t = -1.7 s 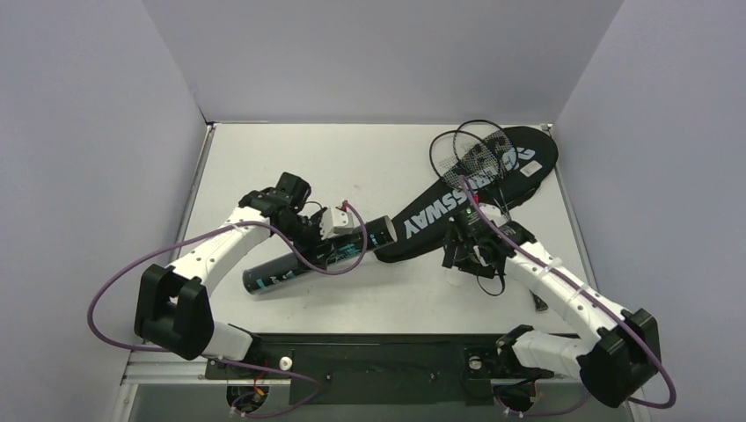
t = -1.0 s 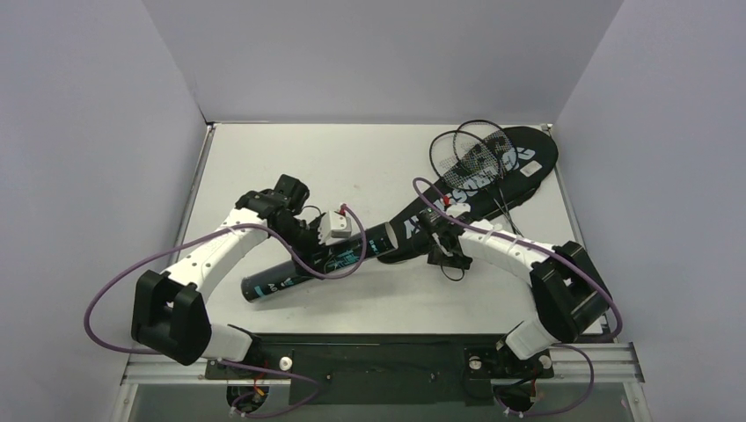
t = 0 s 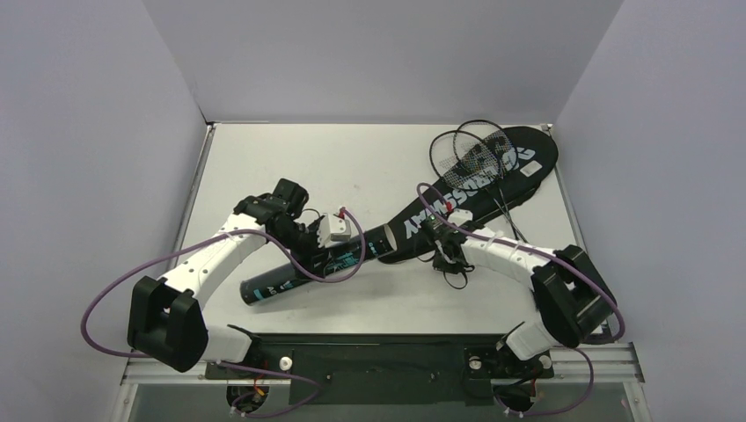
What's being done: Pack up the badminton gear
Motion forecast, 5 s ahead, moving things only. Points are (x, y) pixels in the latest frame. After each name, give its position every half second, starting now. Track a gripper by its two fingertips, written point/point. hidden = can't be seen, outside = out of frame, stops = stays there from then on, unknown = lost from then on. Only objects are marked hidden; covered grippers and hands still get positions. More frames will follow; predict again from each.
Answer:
translucent round tube lid: (456, 274) (438, 257) (421, 246) (403, 244) (395, 244) (396, 244) (396, 243) (397, 240) (403, 247) (417, 273) (427, 292)
right gripper: (445, 270)/(458, 272) (430, 252)/(436, 255) (413, 240)/(416, 245) (397, 238)/(400, 242) (389, 237)/(392, 242) (388, 238)/(390, 242) (386, 238)/(388, 242) (386, 238)/(388, 242) (391, 238)/(393, 243) (402, 237)/(405, 242) (420, 238)/(428, 246)

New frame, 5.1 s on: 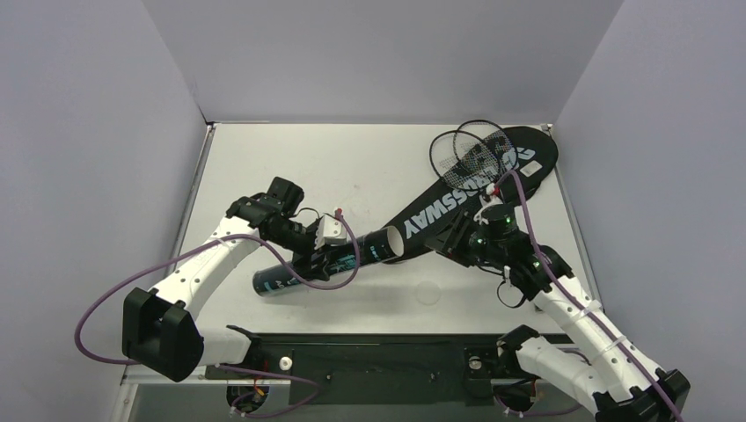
black shuttlecock tube: (329, 262) (321, 264) (314, 265) (310, 267) (309, 270) (312, 276) (316, 281) (316, 280) (316, 278) stops
translucent round tube lid: (428, 293) (428, 293) (428, 293) hidden hidden hidden (413, 332) (413, 332) (412, 332) (407, 329) (405, 325)
left gripper: (314, 253)/(322, 280) (314, 252)/(321, 278) (314, 252)/(320, 278) (314, 253)/(320, 278) (316, 256)/(320, 280) (321, 262)/(325, 287) (326, 267)/(330, 291) (326, 266)/(329, 290) (325, 264)/(329, 289) stops
right gripper: (424, 239)/(435, 248) (422, 262)/(438, 269) (418, 284)/(436, 290) (409, 300)/(420, 313) (404, 314)/(410, 331) (412, 318)/(421, 335) (416, 323)/(429, 338) (414, 327)/(428, 339) (410, 331)/(426, 340) (408, 329)/(417, 336) (407, 326)/(411, 330)

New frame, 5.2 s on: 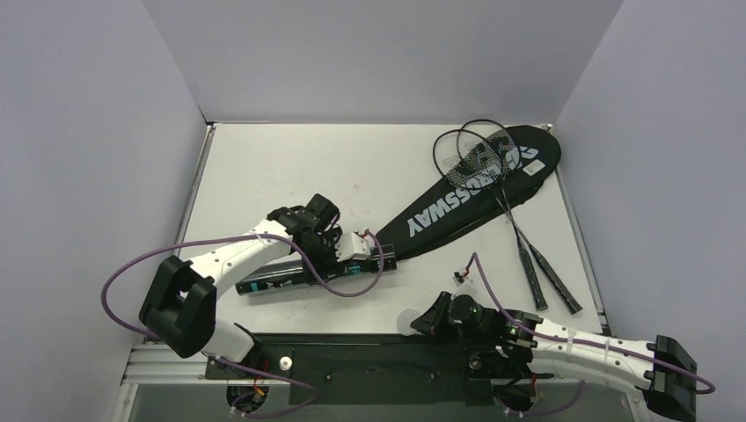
translucent round tube lid: (409, 322) hidden hidden hidden hidden hidden hidden hidden (428, 275) (416, 262) (403, 260)
left gripper: (323, 258)/(328, 282) (323, 257)/(328, 282) (322, 256)/(327, 282) (314, 253)/(322, 278) (311, 254)/(319, 279) (311, 254)/(319, 279) (311, 255)/(319, 281) (310, 259)/(315, 286) (306, 265)/(308, 295) (308, 259)/(312, 287) (308, 258)/(312, 286)
right gripper: (410, 323)/(414, 328) (418, 304)/(424, 309) (420, 286)/(429, 292) (389, 275)/(399, 284) (389, 272)/(400, 281) (419, 287)/(429, 289) (421, 287)/(431, 289) (420, 282)/(428, 285) (419, 269)/(424, 275) (408, 258)/(411, 262) (396, 256)/(399, 260)

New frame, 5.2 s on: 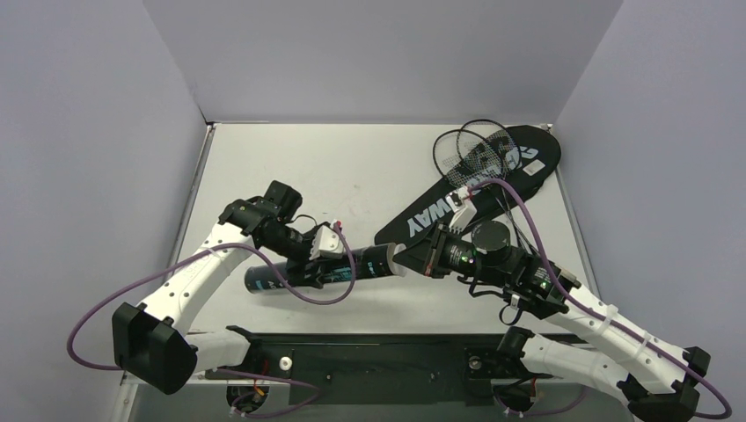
translucent round tube lid: (399, 260) (395, 258) (394, 258) (394, 259) (394, 261) (394, 263) (394, 264) (394, 265) (392, 266) (388, 268) (386, 268)
right gripper: (393, 256)/(395, 261) (388, 253)/(390, 258) (387, 254)/(389, 259) (386, 256)/(388, 260) (387, 257)/(389, 262) (388, 258)/(390, 263) (388, 259)/(391, 265) (387, 259)/(391, 266) (385, 258)/(390, 265) (380, 258)/(385, 265) (376, 258)/(382, 267)

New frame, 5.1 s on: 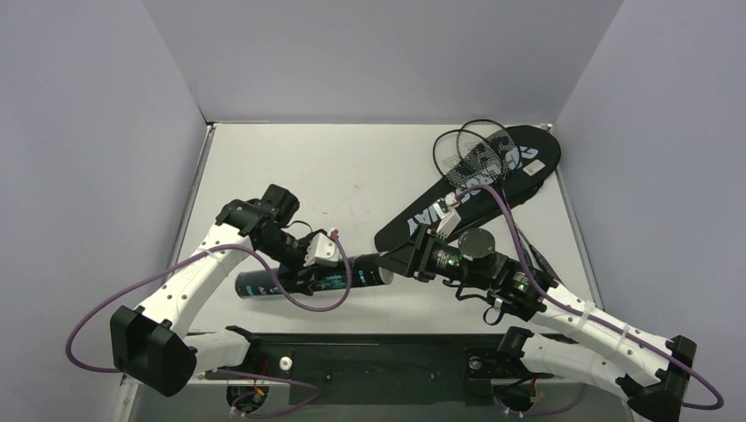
black shuttlecock tube: (314, 276) (315, 280) (315, 280) (314, 280) (315, 278) (318, 275) (317, 274) (329, 266) (330, 267) (325, 269) (306, 241)
translucent round tube lid: (386, 268) (388, 276) (388, 277) (387, 277) (388, 272) (390, 264) (387, 259) (398, 251) (398, 252) (394, 254) (367, 199)
left gripper: (303, 265)/(307, 293) (307, 267)/(308, 296) (307, 267)/(309, 296) (308, 267)/(309, 296) (308, 266)/(310, 295) (308, 264)/(312, 293) (307, 262)/(313, 292) (313, 258)/(320, 286) (314, 258)/(321, 286) (311, 260)/(318, 288) (295, 232)/(312, 253)
right gripper: (375, 259)/(381, 267) (378, 266)/(384, 274) (378, 266)/(384, 274) (375, 265)/(381, 273) (376, 265)/(382, 273) (380, 265)/(386, 273) (377, 260)/(384, 269) (408, 253)/(415, 261) (409, 251)/(414, 257) (394, 255)/(398, 260) (419, 227)/(430, 238)

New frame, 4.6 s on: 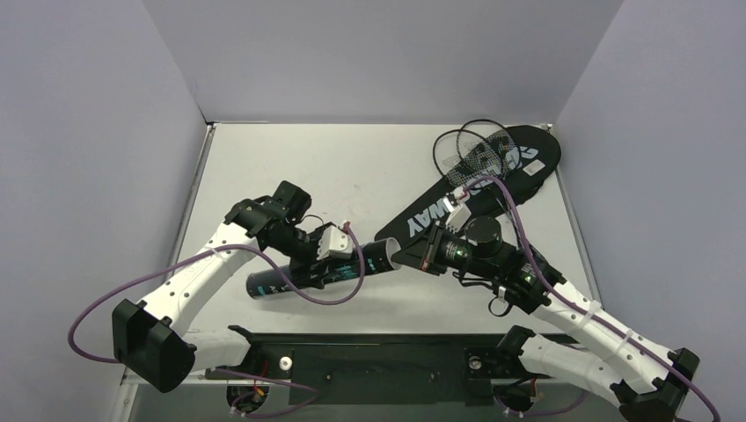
black shuttlecock tube: (324, 269) (303, 237) (264, 208) (252, 194) (260, 201) (271, 206) stops
translucent round tube lid: (393, 254) (363, 190) (301, 162) (287, 145) (298, 152) (309, 157) stops
black Crossway racket bag: (473, 192) (473, 192) (473, 192) (473, 192) (473, 192) (473, 192) (472, 193) (456, 199) (429, 207) stops
black badminton racket: (508, 217) (508, 217) (508, 217) (508, 217) (508, 217) (508, 217) (507, 217) (498, 218) (483, 221) (478, 223) (473, 225)
black badminton racket: (506, 210) (506, 210) (506, 210) (506, 210) (506, 210) (506, 210) (505, 210) (495, 211) (479, 212) stops
left gripper: (310, 260)/(317, 288) (293, 228)/(311, 247) (256, 197)/(274, 213) (248, 180)/(268, 194) (280, 192)/(299, 199) (378, 226)/(390, 221) (405, 228)/(413, 233) (388, 236)/(395, 240) (353, 240)/(360, 245) (358, 239)/(365, 244) (362, 238)/(369, 243)
right gripper: (390, 256)/(394, 261) (423, 223)/(436, 234) (430, 236)/(449, 248) (436, 238)/(457, 253) (457, 223)/(479, 240) (487, 206)/(507, 220) (503, 201)/(520, 215) (494, 199)/(509, 211) (471, 199)/(485, 211) (467, 198)/(481, 212) (462, 198)/(476, 212)

